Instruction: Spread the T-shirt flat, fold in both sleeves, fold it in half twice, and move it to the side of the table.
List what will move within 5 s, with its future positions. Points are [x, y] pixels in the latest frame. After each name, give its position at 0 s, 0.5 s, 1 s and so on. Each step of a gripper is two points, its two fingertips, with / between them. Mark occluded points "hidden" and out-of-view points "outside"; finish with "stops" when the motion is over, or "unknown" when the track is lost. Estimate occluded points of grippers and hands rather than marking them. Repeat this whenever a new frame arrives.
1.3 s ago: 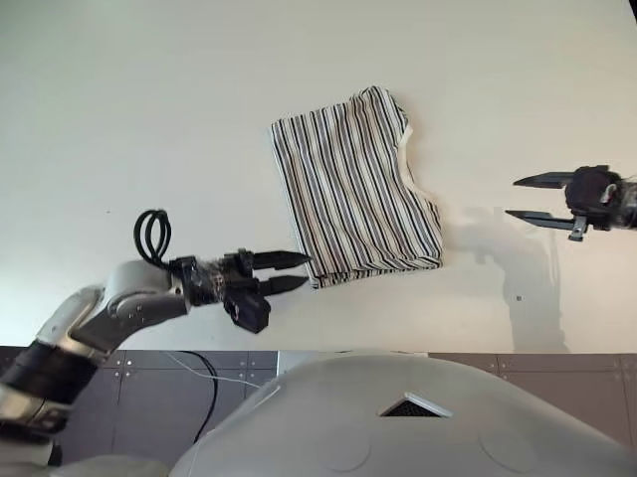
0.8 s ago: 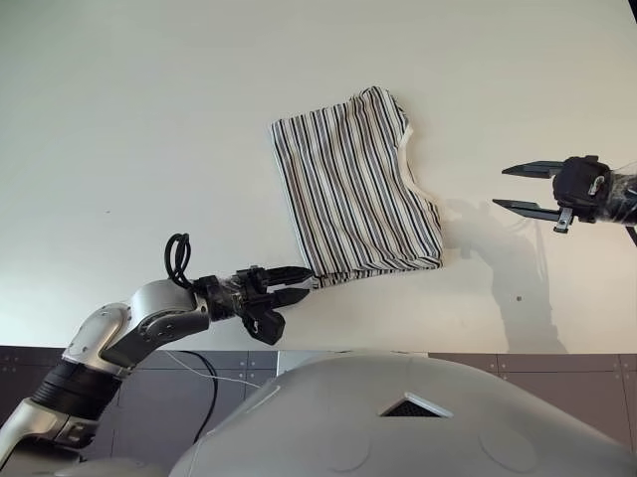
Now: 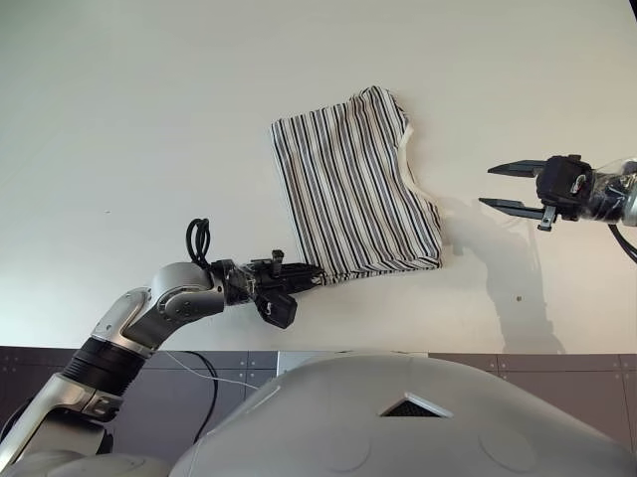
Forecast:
striped T-shirt: [353, 191] [350, 193] [350, 193] [350, 193] [348, 179] [368, 215] [367, 191] [365, 185] [360, 179] stops
left gripper: [323, 269]/[320, 281] [317, 274]/[315, 283] [317, 272]/[314, 281] [317, 272]/[315, 280] [326, 236]/[325, 244] [322, 273]/[320, 283] [300, 168]/[301, 178] [303, 152]/[304, 160] [291, 153]/[293, 161] [253, 120]/[266, 131] [316, 199]/[318, 218]
right gripper: [487, 171]/[478, 199] [456, 228]/[455, 267] [421, 237]/[425, 267] [417, 257]/[422, 267] [424, 219]/[427, 230] [476, 246]/[480, 259] [425, 134]/[423, 146] [413, 122]/[413, 132] [403, 111]/[403, 121] [416, 54]/[411, 75] [356, 123]/[353, 142]

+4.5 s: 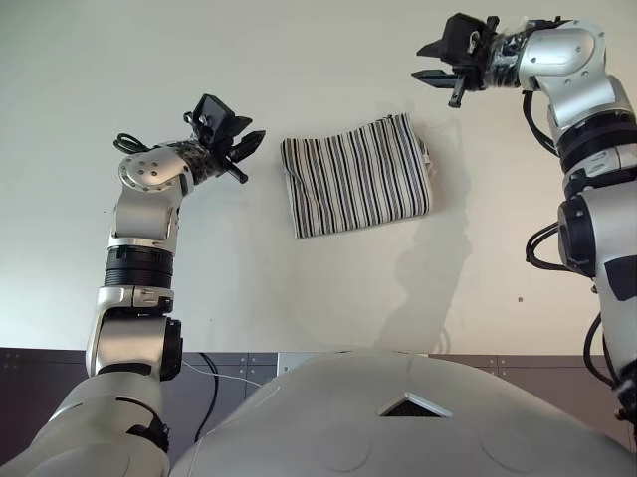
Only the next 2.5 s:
striped T-shirt: [357, 178] [357, 178] [418, 153] [479, 128] [538, 130] [596, 139]
left gripper: [253, 120]/[266, 131] [316, 199]/[318, 218] [294, 137]/[302, 158] [272, 76]/[285, 99] [250, 54]/[268, 70] [228, 42]/[252, 49]
right gripper: [416, 54]/[411, 75] [356, 123]/[353, 142] [430, 129]/[430, 143] [504, 134]/[506, 143] [516, 86]/[528, 91] [514, 25]/[536, 26]

